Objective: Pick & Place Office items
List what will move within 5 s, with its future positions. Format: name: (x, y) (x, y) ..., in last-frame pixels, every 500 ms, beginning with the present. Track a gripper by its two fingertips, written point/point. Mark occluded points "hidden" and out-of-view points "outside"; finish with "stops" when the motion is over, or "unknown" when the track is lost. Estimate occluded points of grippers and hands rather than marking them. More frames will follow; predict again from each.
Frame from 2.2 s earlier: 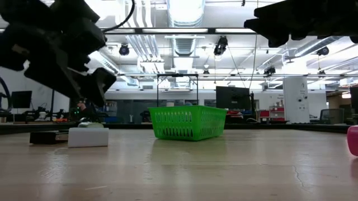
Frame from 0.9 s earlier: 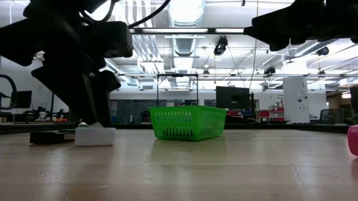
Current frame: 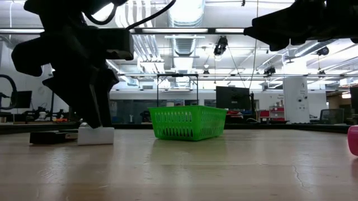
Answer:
white charger: (96, 136) (96, 136) (96, 136) (97, 136) (100, 135) (110, 128) (123, 107) (135, 79) (149, 64) (163, 57) (184, 77)
green and white charger: (89, 131) (87, 131) (85, 131) (83, 132) stops
robot's left gripper: (109, 123)/(98, 126) (107, 132)/(95, 137) (106, 143)/(95, 151) (105, 143)/(97, 148) (106, 142)/(96, 148) (120, 133)/(110, 137) (137, 112)/(129, 114) (148, 79)/(142, 79) (157, 62)/(152, 62) (169, 57)/(168, 56) (187, 75)/(188, 76)

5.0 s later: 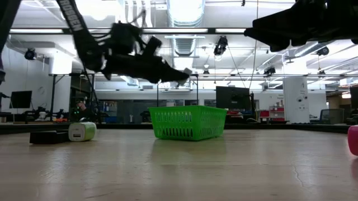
white charger: (184, 77) (185, 89) (178, 101) (185, 107) hidden hidden hidden hidden hidden hidden hidden
robot's left gripper: (187, 75)/(188, 76) (188, 90)/(190, 90) (179, 98)/(181, 98) (182, 111)/(184, 110) (180, 116)/(183, 116) (179, 117)/(182, 117) (179, 110)/(183, 110) (181, 93)/(182, 91) (158, 64)/(155, 60) (137, 63)/(130, 58) (134, 69)/(124, 64)
robot's right gripper: (251, 25)/(244, 33) (252, 27)/(245, 35) (252, 28)/(245, 35) (252, 27)/(245, 35) (252, 28)/(245, 35) (252, 28)/(245, 35) (252, 28)/(245, 35) (252, 29)/(245, 37) (247, 30)/(241, 37) (212, 52)/(209, 55) (206, 54)/(203, 59)

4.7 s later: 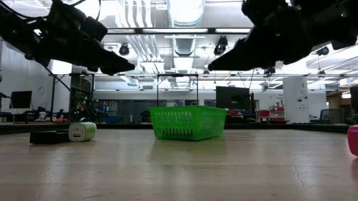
robot's left gripper: (135, 68)/(127, 63) (132, 73)/(120, 67) (114, 94)/(97, 86) (109, 92)/(91, 85) (111, 93)/(95, 88) (115, 91)/(99, 87) (117, 87)/(100, 86) stops
robot's right gripper: (211, 66)/(208, 68) (207, 58)/(204, 62) (209, 62)/(206, 66) (211, 64)/(208, 69) (250, 96)/(250, 104) (301, 73)/(317, 85) outside outside outside outside outside

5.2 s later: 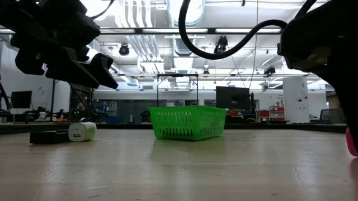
pink charger: (354, 141) (355, 141) (304, 120) (253, 99) (207, 84) (163, 71) (166, 76) (172, 86) hidden hidden hidden
robot's left gripper: (117, 87)/(98, 87) (117, 87)/(98, 87) (117, 86)/(99, 86) (119, 85)/(100, 84) (124, 76)/(108, 74) stops
robot's right gripper: outside outside (327, 144)/(334, 143) (245, 102)/(252, 102) (197, 85)/(204, 84) (155, 71)/(159, 73) (159, 74)/(162, 75) (170, 87)/(173, 88) (168, 91)/(171, 92) (169, 106)/(172, 107) (173, 110)/(177, 111)

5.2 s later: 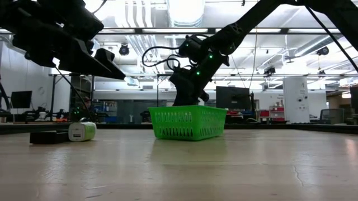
green and white charger: (82, 132) (82, 132) (82, 132) (82, 132) (82, 132) (82, 132) (84, 132) (88, 132) (91, 132) (94, 131) (107, 123)
robot's left gripper: (125, 78)/(110, 75) (125, 78)/(110, 76) (124, 78)/(110, 76) (114, 93)/(98, 92) (100, 104)/(79, 99) (99, 122)/(77, 120) (99, 134)/(75, 135) (99, 137)/(78, 140) (100, 135)/(80, 139) (98, 136)/(87, 138) (105, 132)/(95, 135)
robot's right gripper: (173, 110)/(177, 111) (172, 109)/(178, 111) (166, 104)/(172, 106) (154, 84)/(160, 86) (154, 56)/(160, 57) (178, 37)/(183, 38) (197, 39)/(202, 41) (198, 42)/(203, 44) (198, 42)/(203, 44) (199, 45)/(204, 47) (199, 46)/(204, 48)

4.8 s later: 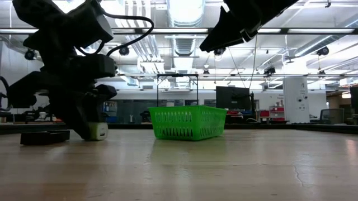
green and white charger: (95, 131) (126, 110) (151, 81) (159, 69) (172, 93) hidden hidden hidden hidden hidden hidden
robot's left gripper: (99, 135)/(89, 138) (129, 115)/(122, 118) (155, 85)/(153, 85) (163, 71)/(164, 70) (179, 97)/(181, 96) (170, 108)/(173, 109) (167, 110)/(170, 111) (167, 111)/(170, 112) (167, 111)/(170, 112) (171, 107)/(174, 108) (167, 88)/(168, 88)
robot's right gripper: (201, 49)/(206, 50) (195, 40)/(200, 43) (205, 16)/(206, 25) (210, 11)/(210, 21) stops

